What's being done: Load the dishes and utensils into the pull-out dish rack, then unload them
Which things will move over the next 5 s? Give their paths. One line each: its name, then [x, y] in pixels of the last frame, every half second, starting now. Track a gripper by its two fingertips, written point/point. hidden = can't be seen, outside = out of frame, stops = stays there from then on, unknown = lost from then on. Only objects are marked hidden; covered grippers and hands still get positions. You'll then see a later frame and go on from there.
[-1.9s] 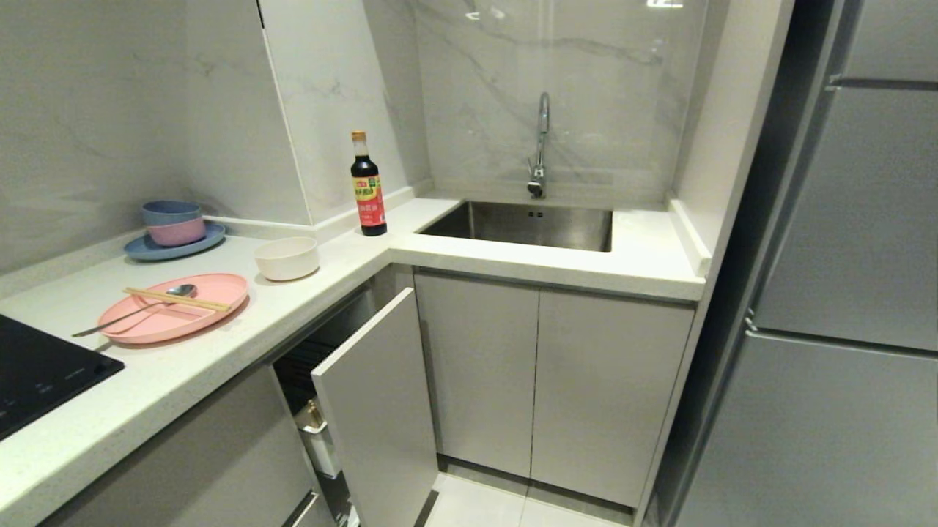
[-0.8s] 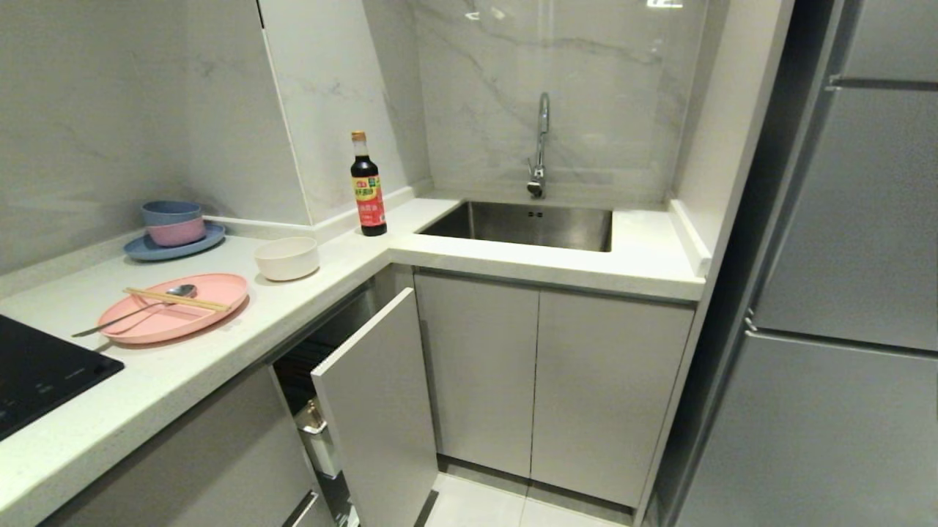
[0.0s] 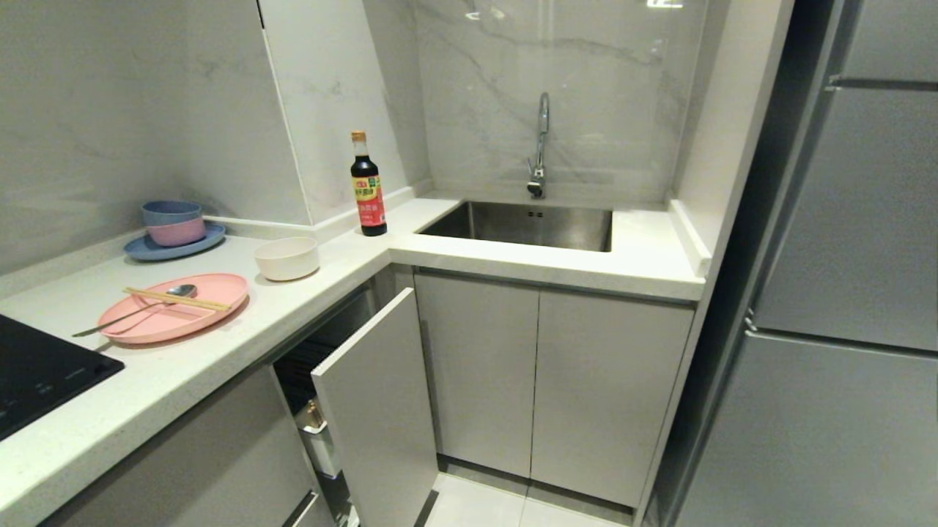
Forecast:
pull-out dish rack drawer: [366, 416] [366, 416] [366, 416] [366, 416] [366, 416] [369, 416] [377, 419] [388, 422] [400, 427] [413, 431] [424, 434]
robot's left gripper: outside [194, 229]/[196, 230] [271, 304]/[272, 304] [305, 321]/[306, 321] [330, 326]/[331, 327] [341, 338]/[342, 338] [357, 347]/[357, 347] [384, 347]/[385, 347] [415, 351]/[416, 351] [453, 358]/[453, 358] [473, 365]/[474, 366]

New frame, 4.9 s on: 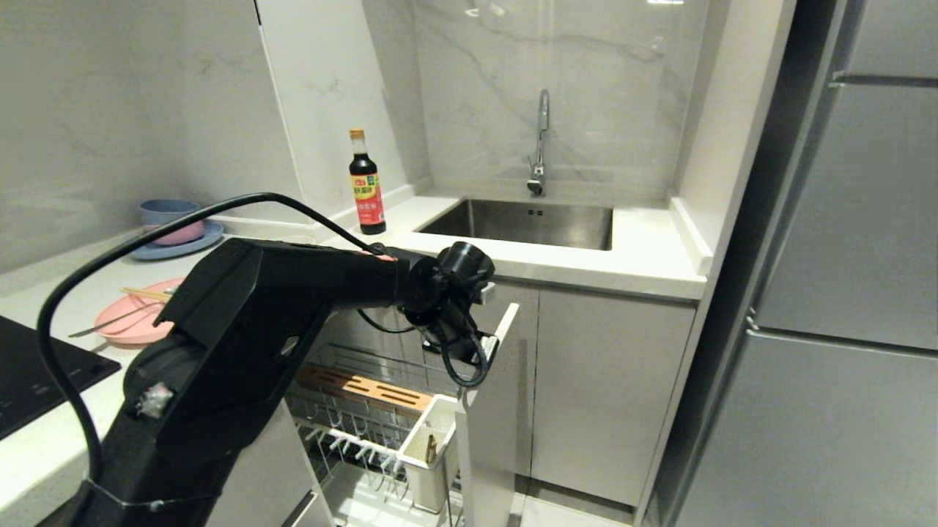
robot's left gripper: [468, 364]/[469, 364] [480, 366]/[481, 366] [498, 371]/[499, 372] [501, 373]/[502, 374] [493, 371]/[493, 371] [462, 347]/[463, 347] [416, 294]/[417, 294] [242, 201]/[244, 201] outside outside outside

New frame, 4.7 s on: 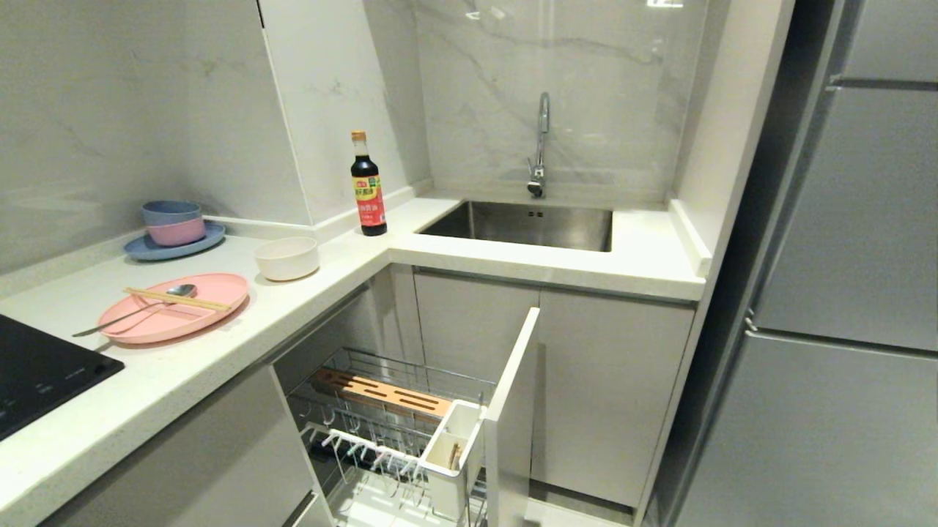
pull-out dish rack drawer: [437, 438] [437, 438] [437, 438] [435, 434] [429, 423] [423, 411] [412, 393] [403, 377] [398, 370] stops
white bowl: [287, 259] [287, 259] [287, 259] [281, 253] [262, 234] [239, 214] [200, 188] [155, 161] [131, 147] stops
wooden chopsticks: [176, 299] [176, 299] [176, 299] [166, 295] [137, 285] [104, 275] [51, 266] [14, 267] [3, 271] stops

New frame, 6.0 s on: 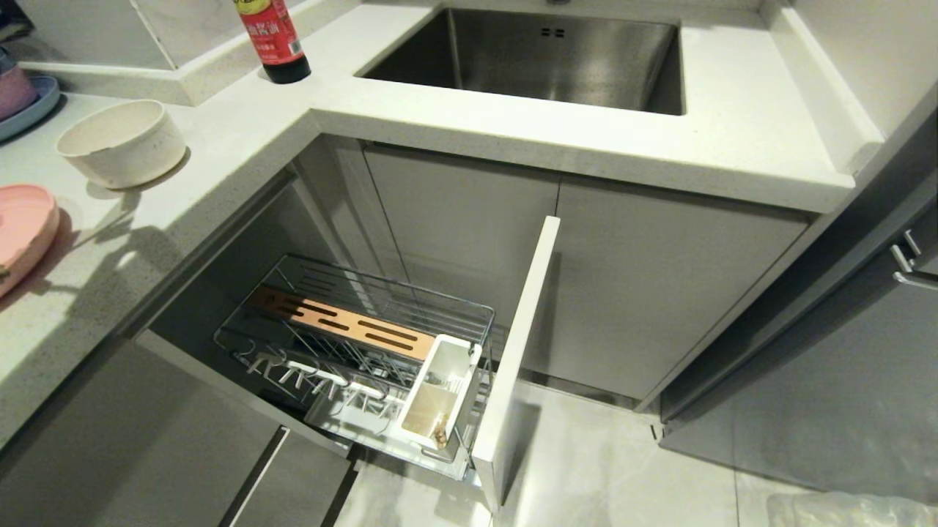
white bowl: [123, 143] [123, 143] [123, 143] [122, 143] [119, 141] [117, 140] [73, 111] [81, 46] [238, 126] [321, 191] [375, 246]
robot's left gripper: [27, 36]/[28, 35] [135, 103]/[137, 102] [116, 117]/[167, 96] [122, 132]/[193, 104] [131, 139]/[202, 112] [161, 118]/[162, 118] [112, 84]/[113, 83] outside [234, 42]/[235, 40] [345, 175]/[346, 174] [370, 211]/[370, 210]

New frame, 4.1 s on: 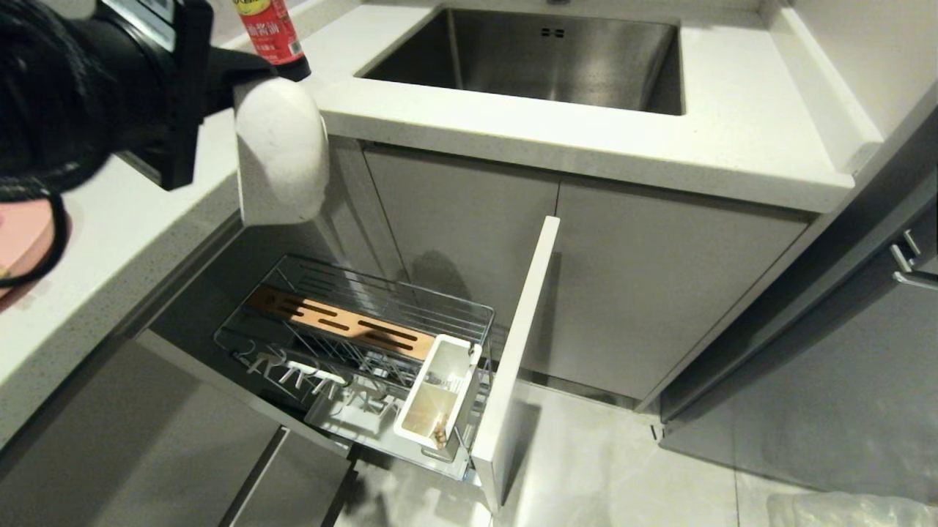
white bowl: [281, 151] [336, 206] [382, 255] [380, 266] [389, 278] [391, 282] [391, 284] [389, 288] stops
robot's left gripper: [271, 84]/[271, 82] [362, 189]/[363, 188] [368, 223]/[368, 221] [364, 238]/[364, 238] [372, 249]/[372, 248] [376, 258]/[376, 257] [373, 259]/[373, 258] [372, 266]/[372, 265] [372, 272]/[372, 264] [367, 288]/[370, 251] [349, 288]/[352, 242]

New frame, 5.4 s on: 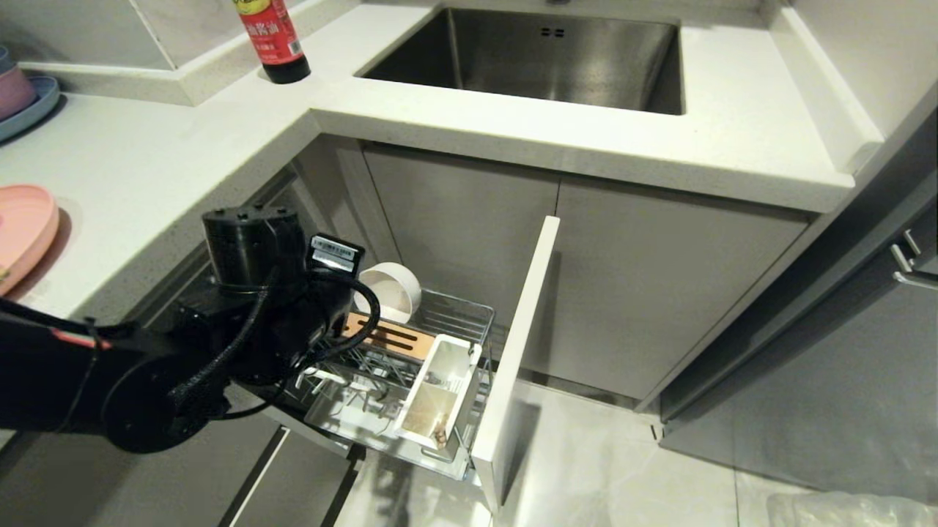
robot's left gripper: [350, 267]/[350, 265] [320, 190]/[321, 189] [108, 45]/[110, 44] outside outside outside outside/[13, 247] outside/[3, 266] outside outside outside

